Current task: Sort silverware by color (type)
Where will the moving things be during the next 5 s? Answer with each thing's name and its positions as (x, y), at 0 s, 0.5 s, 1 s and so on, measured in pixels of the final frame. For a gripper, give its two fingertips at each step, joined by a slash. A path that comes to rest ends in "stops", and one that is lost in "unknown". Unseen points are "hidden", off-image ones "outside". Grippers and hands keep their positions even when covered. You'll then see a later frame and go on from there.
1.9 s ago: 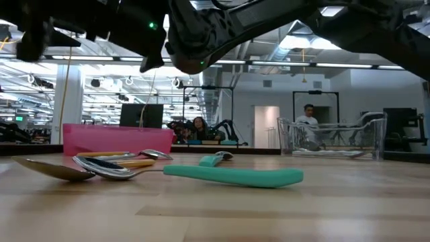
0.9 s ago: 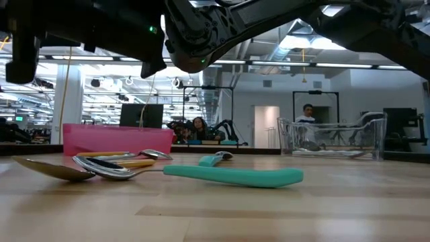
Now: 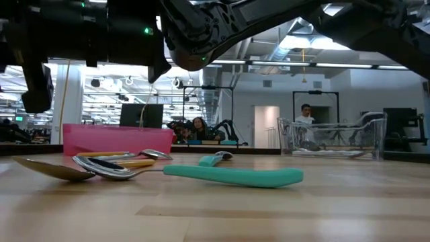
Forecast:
robot's right gripper: outside outside outside outside outside outside outside outside outside outside/(229, 1) (277, 45)/(276, 53)

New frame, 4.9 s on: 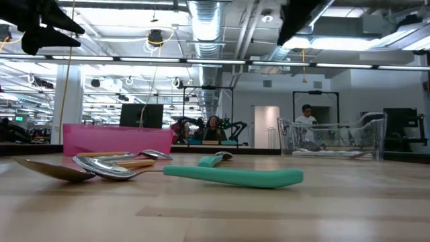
teal-handled spoon: (191, 173) (191, 173) (191, 173) (191, 173) (191, 173) (191, 173) (193, 171) (197, 169) (200, 161) (201, 128) (176, 70)
robot's right gripper: (281, 39)/(279, 45) (242, 90)/(241, 99) (205, 148)/(204, 147) (169, 123)/(178, 124) (149, 175)/(163, 172) (160, 203)/(173, 201) (174, 211)/(183, 206) (187, 209)/(192, 206) (182, 189)/(185, 188) (178, 132)/(181, 132) (145, 68)/(149, 71)

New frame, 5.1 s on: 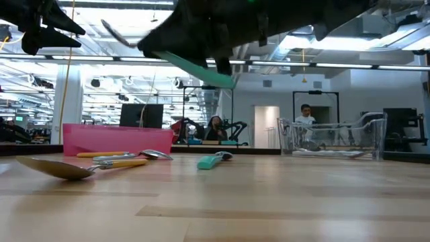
teal-handled spoon: (169, 57) (174, 17) hidden hidden hidden hidden hidden hidden hidden hidden hidden
robot's right gripper: (140, 52)/(144, 56) outside outside outside outside outside outside outside outside stops

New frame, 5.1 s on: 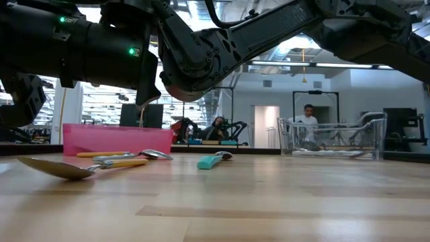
robot's right gripper: outside outside outside outside outside outside outside outside outside (321, 3)/(330, 9) (269, 108)/(283, 113)

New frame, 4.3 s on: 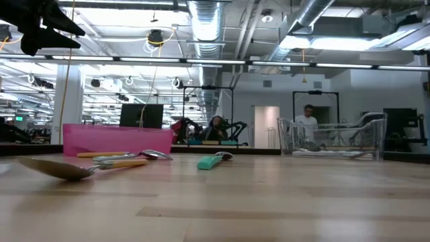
robot's right gripper: outside (287, 79)/(300, 85) (249, 114)/(263, 118) (182, 53)/(193, 65) (171, 26)/(181, 41) outside outside outside outside/(162, 3) (184, 57)/(195, 67) (209, 91)/(222, 96)

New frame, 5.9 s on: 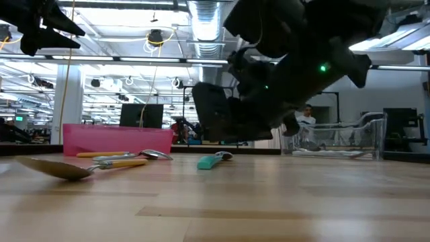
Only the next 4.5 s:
teal-handled spoon: (214, 160) (215, 160) (215, 160) (216, 160) (216, 160) (216, 160) (216, 160) (216, 160) (226, 160) (267, 159)
robot's right gripper: (206, 137)/(221, 138) (223, 158)/(238, 159) (219, 124)/(235, 127) (195, 105)/(211, 107) (200, 115)/(216, 117) (199, 114)/(215, 116) (196, 114)/(212, 117) (184, 109)/(199, 112) (169, 154)/(186, 155) (194, 162)/(210, 160)

